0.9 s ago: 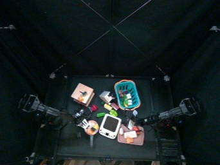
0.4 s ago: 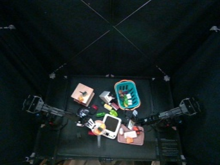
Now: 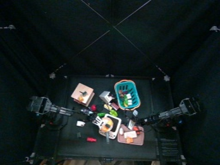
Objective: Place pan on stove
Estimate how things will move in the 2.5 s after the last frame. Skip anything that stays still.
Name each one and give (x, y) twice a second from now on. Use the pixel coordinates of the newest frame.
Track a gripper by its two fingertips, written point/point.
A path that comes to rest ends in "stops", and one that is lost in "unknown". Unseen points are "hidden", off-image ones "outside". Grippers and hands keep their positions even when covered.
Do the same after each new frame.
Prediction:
red can: (91, 140) (89, 151) hidden hidden hidden hidden
robot's left gripper: (102, 119)/(105, 121) (105, 121)/(107, 123) (104, 118)/(109, 122) (105, 117)/(109, 121) (105, 116)/(110, 121) (104, 115)/(107, 120)

